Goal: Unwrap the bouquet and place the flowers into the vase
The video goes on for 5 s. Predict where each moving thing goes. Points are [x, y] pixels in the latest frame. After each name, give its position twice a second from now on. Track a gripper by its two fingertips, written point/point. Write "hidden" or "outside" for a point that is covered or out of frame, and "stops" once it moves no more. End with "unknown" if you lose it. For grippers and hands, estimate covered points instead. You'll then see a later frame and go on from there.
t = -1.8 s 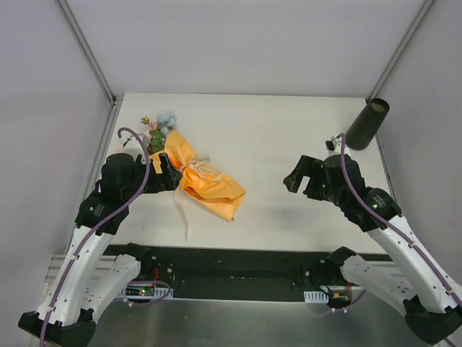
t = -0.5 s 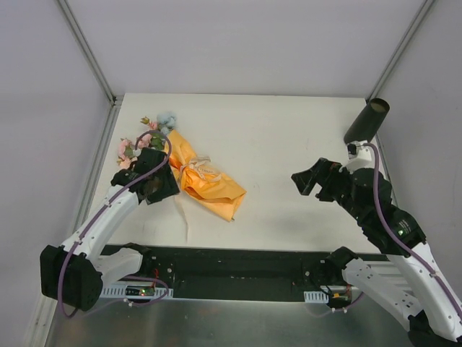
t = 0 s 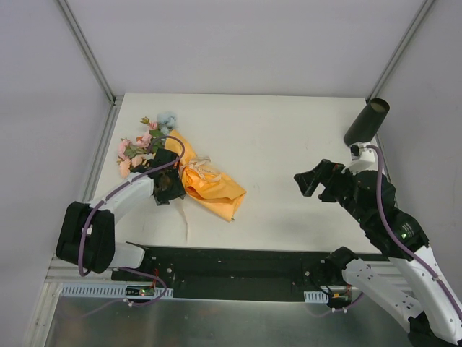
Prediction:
orange wrapping paper: [198, 178] [198, 178] [198, 178] [198, 178] [196, 179] [192, 184] stops
cream printed ribbon: [193, 178] [193, 178] [194, 177] [195, 176] [196, 176] [196, 178] [196, 180] [195, 179] [196, 174] [200, 174] [210, 170]
robot's left gripper: [169, 201]/[182, 196] [177, 197]/[182, 195] [183, 192]/[184, 191] [189, 185]/[189, 185] [195, 179]/[195, 178] [198, 175]/[198, 175] [198, 174]/[199, 173] [184, 169]/[193, 163] [165, 169]/[171, 164] [163, 180]/[168, 177] [158, 183]/[163, 179]
robot's right gripper: [296, 175]/[320, 178] [300, 174]/[323, 176] [288, 176]/[309, 179] [254, 184]/[270, 187] [211, 195]/[228, 192] [188, 198]/[202, 193] [190, 188]/[198, 187] [198, 182]/[198, 182] [205, 172]/[205, 172] [213, 164]/[213, 164] [245, 159]/[245, 159]

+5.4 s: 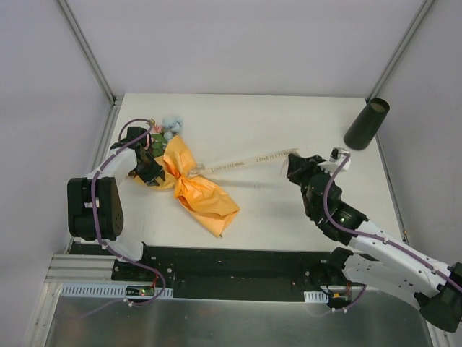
orange wrapping paper: [191, 187] [191, 187] [191, 187] [191, 187] [191, 187] [191, 187] [191, 187] [193, 186] [199, 183] [206, 179] [206, 179]
cream printed ribbon: [232, 166] [237, 173] [233, 185] [231, 189] [231, 189] [231, 189] [231, 189] [233, 187] [235, 182] [239, 176] [239, 176]
robot's left gripper: [158, 183]/[163, 179] [157, 184]/[163, 180] [156, 162]/[165, 155] [161, 181]/[172, 175] [159, 190]/[170, 183] [159, 190]/[170, 183] [163, 194]/[173, 186] [164, 191]/[174, 183] [167, 189]/[177, 181] [169, 181]/[177, 174] [166, 181]/[175, 174]
robot's right gripper: [292, 155]/[292, 155] [305, 165]/[305, 165] [287, 170]/[296, 176] [231, 160]/[244, 166] [191, 158]/[205, 162] [191, 163]/[202, 166] [200, 165]/[200, 165] [204, 158]/[204, 158] [216, 147]/[216, 147] [220, 149]/[226, 151] [189, 152]/[193, 154]

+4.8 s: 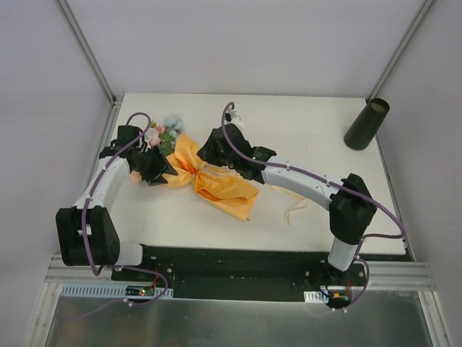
robot's left gripper: [168, 180]/[177, 173] [163, 182]/[173, 175] [169, 168]/[178, 163] [190, 168]/[198, 167] [193, 172]/[200, 172] [195, 175]/[201, 175] [199, 176]/[200, 176] [197, 175]/[198, 175] [194, 173]/[195, 173] [197, 171]/[203, 171] [200, 174]/[204, 175]
robot's right gripper: [200, 153]/[204, 154] [188, 165]/[190, 166] [202, 183]/[204, 183] [205, 183]/[206, 183] [205, 182]/[206, 183] [206, 183]/[207, 183] [207, 183]/[208, 183] stops

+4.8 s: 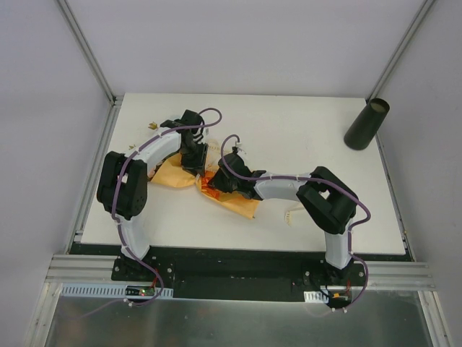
cream printed ribbon: [239, 176] [239, 176] [238, 174] [235, 172] [224, 168] [214, 165] [211, 163] [210, 164] stops
robot's left gripper: [199, 175]/[204, 175] [201, 175]/[203, 175] [200, 173]/[201, 173] [196, 169]/[196, 169] [184, 160]/[185, 160] [180, 146]/[181, 146] [181, 138]/[182, 138] [180, 143]/[181, 143] [186, 152]/[187, 152] [187, 153]/[188, 153] [178, 149]/[185, 148]
robot's right gripper: [210, 183]/[210, 183] [210, 182]/[211, 182] [211, 181]/[211, 182] [212, 181]/[212, 181] [213, 181]/[213, 181] [215, 182]/[215, 182] [216, 178]/[218, 178] [207, 158]/[218, 158] [186, 165]/[199, 149] [179, 165]/[189, 149] [183, 158]/[183, 158]

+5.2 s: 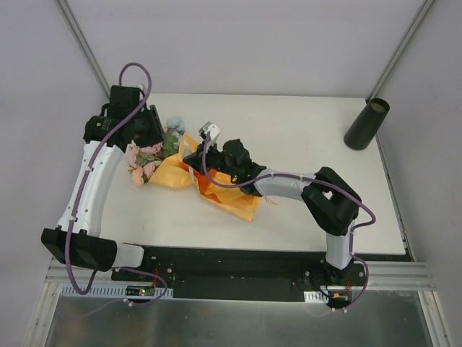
cream printed ribbon: [209, 167] [209, 167] [209, 166] [215, 164] [219, 162] [222, 159] [226, 156] [248, 152] [292, 146] [332, 141] [330, 138]
robot's left gripper: [159, 140]/[167, 138] [173, 165]/[178, 162] [179, 173]/[183, 171] [178, 176]/[181, 174] [178, 178]/[181, 175] [178, 178]/[181, 175] [177, 178]/[181, 175] [177, 179]/[181, 176] [177, 179]/[181, 176] [176, 178]/[181, 174] [168, 154]/[182, 145]
robot's right gripper: [184, 159]/[184, 159] [183, 158]/[183, 158] [186, 157]/[186, 157] [195, 150]/[195, 150] [217, 130]/[217, 130] [229, 128]/[229, 128] [235, 130]/[235, 130] [273, 120]/[273, 120] [326, 86]/[326, 86] [380, 52]/[380, 52] [363, 46]/[363, 46]

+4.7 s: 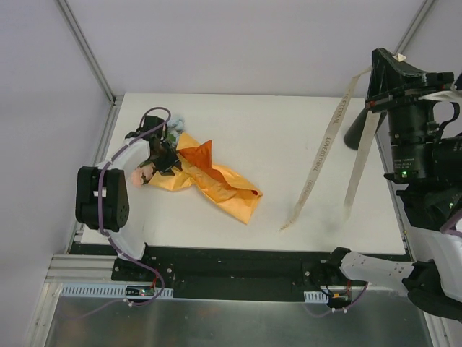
cream printed ribbon: [338, 141] [326, 137] [315, 133] [306, 121] [297, 110] [289, 116] [292, 121] [295, 127] [296, 137] [297, 142] [297, 142]
robot's left gripper: [174, 173]/[181, 168] [164, 154]/[185, 141] [150, 165]/[174, 155] [140, 170]/[165, 161] [140, 169]/[165, 160] [141, 170]/[166, 161] [142, 171]/[167, 162] [147, 172]/[172, 164] [149, 176]/[173, 166] [153, 179]/[176, 169] [164, 182]/[183, 171]
robot's right gripper: [377, 48]/[377, 48] [355, 46]/[355, 46] [349, 33]/[349, 33] outside [319, 17]/[319, 17] [304, 82]/[304, 82] [308, 108]/[318, 116] [315, 118]/[327, 127] [306, 137]/[321, 151] [295, 148]/[307, 158] [247, 159]/[260, 159]

